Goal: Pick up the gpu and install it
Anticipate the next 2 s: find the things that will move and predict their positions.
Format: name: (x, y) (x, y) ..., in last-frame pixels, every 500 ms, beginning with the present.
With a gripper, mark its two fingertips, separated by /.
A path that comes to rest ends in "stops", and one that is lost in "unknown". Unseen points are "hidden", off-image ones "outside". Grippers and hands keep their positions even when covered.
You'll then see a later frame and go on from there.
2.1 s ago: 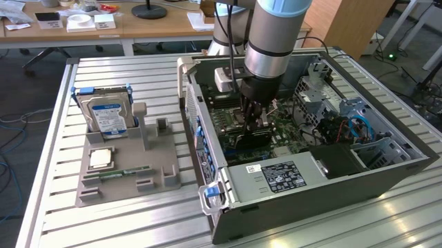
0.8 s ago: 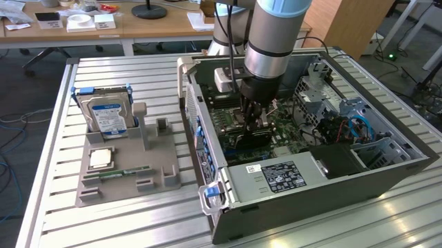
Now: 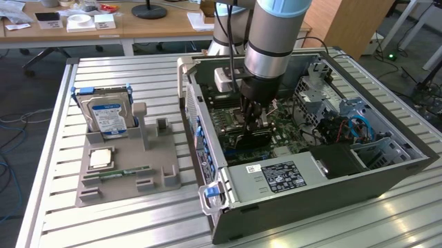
gripper: (246, 132)/(246, 133) (247, 130)/(247, 131) (248, 127)/(248, 127) (249, 122)/(249, 123) (250, 118)/(251, 118)

